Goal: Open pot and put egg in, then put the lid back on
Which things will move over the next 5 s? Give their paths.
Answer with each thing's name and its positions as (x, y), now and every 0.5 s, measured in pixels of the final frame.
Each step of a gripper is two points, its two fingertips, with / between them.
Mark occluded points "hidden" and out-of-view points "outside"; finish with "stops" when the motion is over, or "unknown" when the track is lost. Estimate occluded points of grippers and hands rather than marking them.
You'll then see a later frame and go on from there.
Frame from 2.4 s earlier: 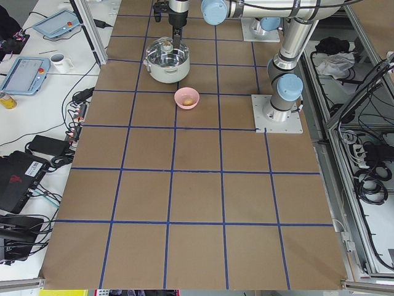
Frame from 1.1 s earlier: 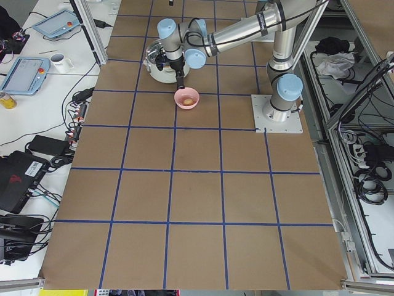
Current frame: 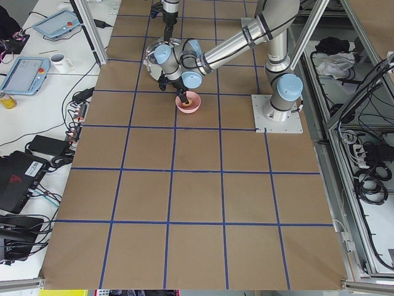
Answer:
glass pot lid: (167, 51) (167, 51) (167, 51) (166, 48) (164, 34) (163, 22) hidden hidden hidden hidden hidden
brown egg: (187, 102) (187, 102) (187, 102) (189, 105) (189, 106) (186, 104) (185, 101) (184, 97) (173, 70) (170, 62) (169, 62)
robot's left gripper: (188, 104)/(188, 92) (186, 103)/(186, 91) (188, 106)/(188, 94) (188, 107)/(188, 95) (190, 109)/(189, 97) (190, 110)/(190, 100) (189, 108)/(190, 102) (187, 101)/(187, 95) (175, 72)/(174, 66) (170, 57)/(168, 51) (171, 61)/(170, 56)
robot's right gripper: (167, 47)/(170, 38) (167, 50)/(170, 42) (168, 50)/(170, 44) (167, 46)/(168, 42) (164, 24)/(165, 20) outside outside stops

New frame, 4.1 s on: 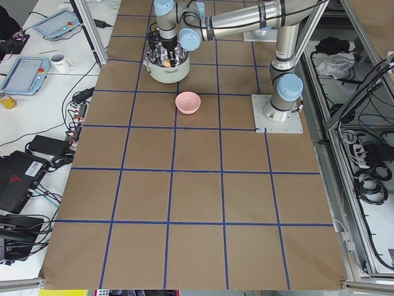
glass pot lid: hidden hidden hidden hidden hidden (169, 11) (169, 20) (169, 38) (170, 43) (170, 49) (169, 51)
brown egg: (171, 63) (169, 62) (168, 62) (167, 61) (170, 59) (172, 56) stops
robot's left gripper: (172, 64)/(171, 58) (170, 57)/(168, 52) (172, 62)/(170, 57) (172, 62)/(170, 55) (178, 51)/(175, 39) (198, 40)/(195, 28) (201, 39)/(200, 27) (191, 53)/(193, 41) stops
robot's right gripper: outside outside outside outside outside outside (170, 16)/(172, 12) (171, 34)/(172, 30) (171, 45)/(173, 40) (171, 51)/(173, 46) (169, 50)/(170, 45)

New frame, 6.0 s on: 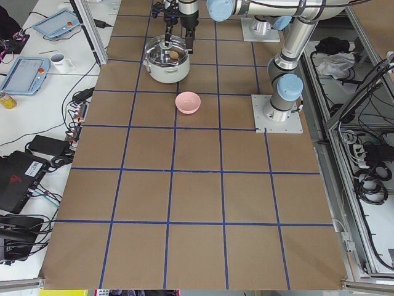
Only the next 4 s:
robot's right gripper: (167, 47)/(168, 42) (167, 47)/(168, 42) (166, 48)/(168, 43) (167, 49)/(168, 44) (168, 49)/(168, 45) (168, 50)/(169, 45) (169, 50)/(169, 45) (170, 42)/(171, 33) (173, 4)/outside

